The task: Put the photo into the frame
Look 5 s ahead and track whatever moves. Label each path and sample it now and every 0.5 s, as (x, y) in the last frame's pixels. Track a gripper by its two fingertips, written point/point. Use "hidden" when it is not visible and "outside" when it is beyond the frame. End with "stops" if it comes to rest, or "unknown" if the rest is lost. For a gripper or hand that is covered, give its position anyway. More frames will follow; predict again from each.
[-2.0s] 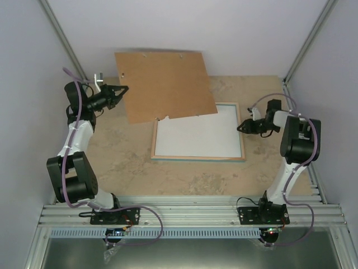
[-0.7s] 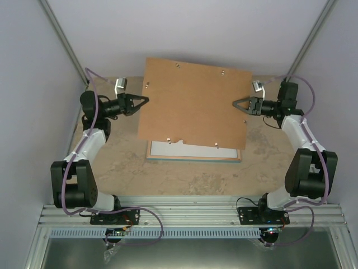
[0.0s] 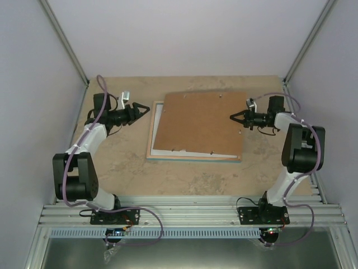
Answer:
brown backing board: (201, 123) (199, 125) (196, 127) (194, 129) (194, 129) (192, 129) (192, 131) (192, 135) stops
robot's left gripper: (142, 114)/(149, 109) (143, 120)/(150, 115) (144, 122)/(151, 117) (143, 122)/(150, 116) (137, 120)/(146, 115) (144, 130)/(148, 128) (146, 133)/(148, 133) (146, 138)/(149, 137) stops
robot's right gripper: (231, 117)/(231, 117) (228, 121)/(228, 121) (224, 120)/(224, 121) (222, 115)/(228, 123) (233, 119)/(240, 122) (233, 124)/(235, 125) (230, 125)/(233, 125) (229, 131)/(235, 131) (238, 137)/(246, 136) (238, 145)/(245, 142) (235, 145)/(244, 140)

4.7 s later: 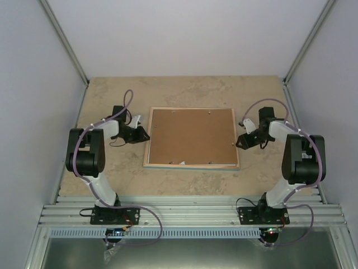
brown backing board: (192, 136) (191, 136) (192, 137) (192, 138) (192, 138) (192, 138) (192, 138) (191, 141) (189, 147) (186, 150) (186, 150)
wooden picture frame: (192, 137) (191, 137) (192, 138) (192, 138) (192, 138) (192, 138) (192, 138) (191, 141) (189, 147) (186, 151) (186, 151)
white photo sheet: (192, 137) (191, 137) (192, 138) (192, 138) (192, 138) (192, 138) (192, 138) (191, 141) (189, 147) (186, 150) (186, 150)
robot's left gripper: (147, 139)/(149, 139) (146, 138)/(149, 138) (146, 140)/(153, 138) (137, 124)/(151, 128) (138, 114)/(152, 120) (132, 110)/(148, 117) (131, 115)/(146, 120) (133, 127)/(149, 129) (133, 121)/(149, 122) (142, 122)/(154, 124) (144, 129)/(153, 130)
robot's right gripper: (237, 146)/(244, 142) (234, 145)/(244, 139) (232, 151)/(242, 138) (231, 141)/(241, 127) (222, 114)/(231, 103) (203, 112)/(210, 99) (188, 111)/(193, 98) (188, 116)/(191, 109) (195, 119)/(196, 117) (190, 122)/(196, 113) (179, 122)/(185, 113)

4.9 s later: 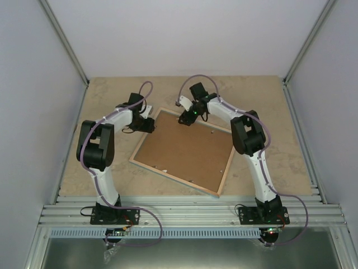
robot's left gripper: (144, 128)/(154, 129) (147, 130)/(152, 131) (147, 130)/(152, 130) (147, 130)/(152, 130) (147, 130)/(152, 130) (147, 130)/(152, 130) (147, 130)/(152, 130) (148, 129)/(152, 130) (150, 129)/(154, 130) (151, 129)/(155, 129) (148, 126)/(156, 127)
robot's right gripper: (179, 123)/(185, 114) (178, 118)/(184, 112) (179, 116)/(184, 111) (188, 111)/(197, 102) (212, 129)/(218, 117) (216, 134)/(219, 123) (211, 129)/(214, 124) (212, 126)/(215, 122) (215, 125)/(218, 119) (217, 124)/(218, 121) (216, 123)/(219, 119)

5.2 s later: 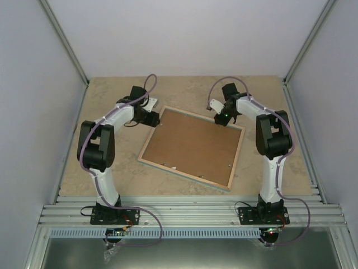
brown backing board: (193, 147) (193, 147) (193, 147) (192, 146) (191, 145) (191, 142) (191, 139) (191, 138) stops
wooden picture frame: (193, 147) (193, 147) (193, 147) (192, 147) (191, 145) (191, 142) (191, 140) (191, 139) stops
white photo sheet: (193, 147) (193, 147) (193, 147) (192, 146) (191, 145) (191, 142) (191, 139) (191, 138) hidden hidden hidden
robot's left gripper: (149, 120)/(159, 123) (152, 122)/(163, 125) (154, 122)/(159, 123) (154, 120)/(158, 122) (152, 121)/(157, 123) (144, 115)/(159, 121) (145, 138)/(152, 155) (152, 144)/(152, 156) (154, 143)/(152, 153) (154, 145)/(153, 149) (154, 142)/(153, 152)

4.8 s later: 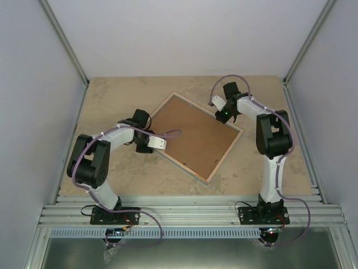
brown backing board: (189, 136) (189, 136) (189, 135) (188, 134) (186, 132) (185, 132) (185, 132) (185, 132) (185, 132) (184, 132) (180, 131)
wooden picture frame: (189, 137) (189, 136) (189, 136) (188, 135) (186, 133) (185, 133) (185, 133) (185, 133) (185, 133) (184, 133) (180, 132)
robot's left gripper: (154, 142)/(153, 152) (154, 141)/(153, 152) (154, 142)/(153, 147) (158, 136)/(156, 149) (175, 153)/(172, 165) (175, 157)/(172, 166) (175, 154)/(172, 167) (175, 157)/(172, 164) (174, 158)/(172, 164) (175, 157)/(172, 165) (185, 144)/(188, 159)

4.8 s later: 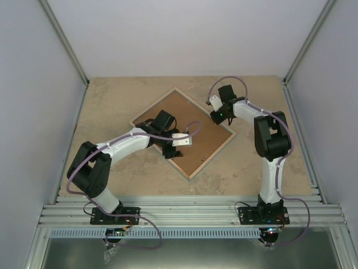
brown backing board: (183, 132) (175, 131) (171, 131) (171, 131) (172, 131) (172, 130) (173, 130) (173, 130) (179, 129) (181, 131) (181, 132)
wooden picture frame: (183, 132) (175, 131) (171, 132) (171, 132) (172, 131) (172, 131) (173, 131) (173, 131) (179, 130) (181, 131) (181, 132)
robot's left gripper: (181, 141)/(182, 156) (177, 155)/(180, 170) (171, 162)/(174, 176) (178, 164)/(178, 173) (177, 164)/(177, 174) (170, 141)/(176, 157) (176, 157)/(179, 172) (190, 156)/(192, 166) (189, 161)/(189, 164) (186, 163)/(186, 166) (185, 164)/(185, 167)
robot's right gripper: (213, 119)/(215, 117) (207, 125)/(209, 124) (204, 126)/(207, 126) (204, 126)/(207, 126) (204, 126)/(207, 126) (205, 127)/(208, 126) (203, 127)/(211, 125) (212, 120)/(222, 119) (208, 126)/(217, 127) (210, 125)/(214, 131) (208, 125)/(209, 131)

